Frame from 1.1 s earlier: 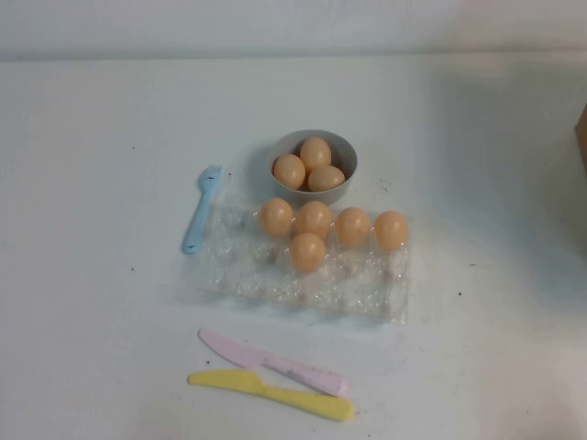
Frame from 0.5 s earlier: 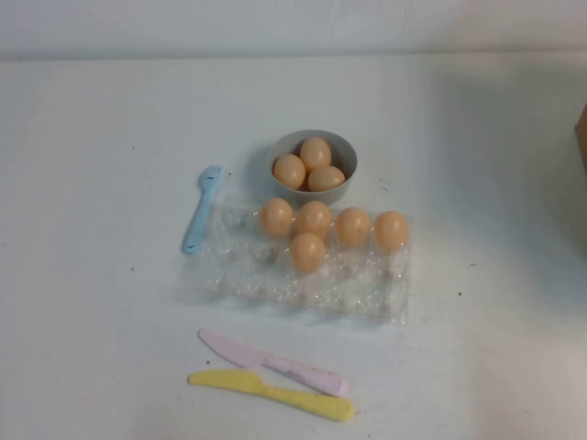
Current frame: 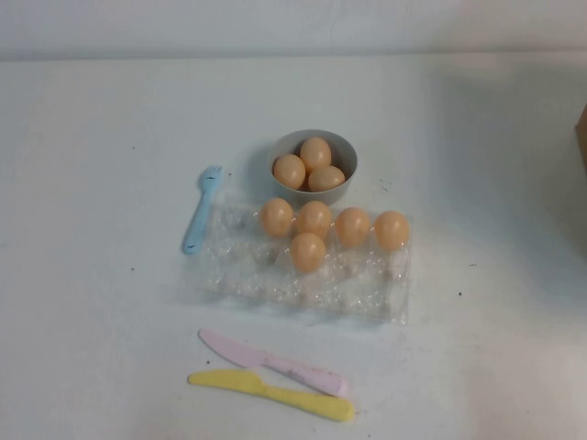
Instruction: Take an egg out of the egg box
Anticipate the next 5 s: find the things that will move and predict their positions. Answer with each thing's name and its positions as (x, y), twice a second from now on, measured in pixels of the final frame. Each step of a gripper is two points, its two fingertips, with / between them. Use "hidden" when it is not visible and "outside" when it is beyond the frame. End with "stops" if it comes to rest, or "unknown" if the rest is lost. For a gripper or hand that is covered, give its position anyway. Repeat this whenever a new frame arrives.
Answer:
brown egg: (391, 230) (391, 230) (391, 230) (391, 230) (391, 230) (391, 230) (391, 230) (391, 230) (390, 230) (387, 225) (370, 184)
robot's right gripper: outside outside outside outside (579, 190)/(579, 190) (443, 203)/(456, 186) (407, 238)/(411, 201) (387, 228)/(392, 192) (384, 242)/(389, 208) (383, 247)/(387, 219) (373, 199)/(377, 173)

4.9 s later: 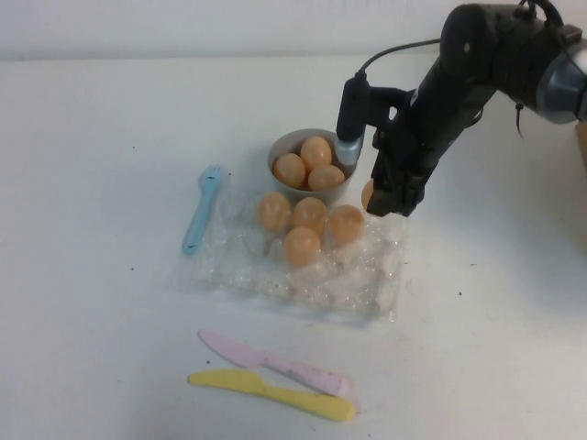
brown egg: (378, 195) (336, 140) (326, 142) (341, 154) stops
robot's right gripper: (374, 209)/(379, 184) (315, 116)/(329, 93) (312, 146)/(328, 125) (311, 145)/(329, 121) (315, 18)/(316, 18) (393, 8)/(393, 8) outside outside outside outside outside

